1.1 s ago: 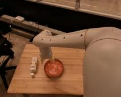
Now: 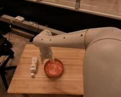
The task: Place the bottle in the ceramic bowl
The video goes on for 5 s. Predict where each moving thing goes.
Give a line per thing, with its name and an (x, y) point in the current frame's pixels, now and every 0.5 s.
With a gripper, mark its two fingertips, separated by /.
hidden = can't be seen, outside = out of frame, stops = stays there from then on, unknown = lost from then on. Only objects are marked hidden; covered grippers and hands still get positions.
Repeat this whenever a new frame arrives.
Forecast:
small clear plastic bottle: (33, 66) (33, 66) (33, 66) (33, 66) (33, 66) (33, 66) (33, 66) (33, 66) (33, 66) (34, 64) (37, 60)
robot's right gripper: (43, 64)/(54, 63) (43, 64)/(54, 63) (43, 64)/(54, 63) (40, 64)/(51, 62) (30, 64)/(41, 61) (26, 65)/(37, 62) (26, 67)/(37, 63) (28, 65)/(39, 63) (29, 67)/(39, 64) (33, 66)/(36, 65) (36, 60)/(37, 60)

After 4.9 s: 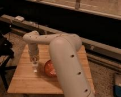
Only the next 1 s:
small clear plastic bottle: (35, 61) (45, 59) (52, 60)
robot's right gripper: (35, 61)/(36, 61) (45, 60)/(46, 60) (49, 61)/(56, 60)

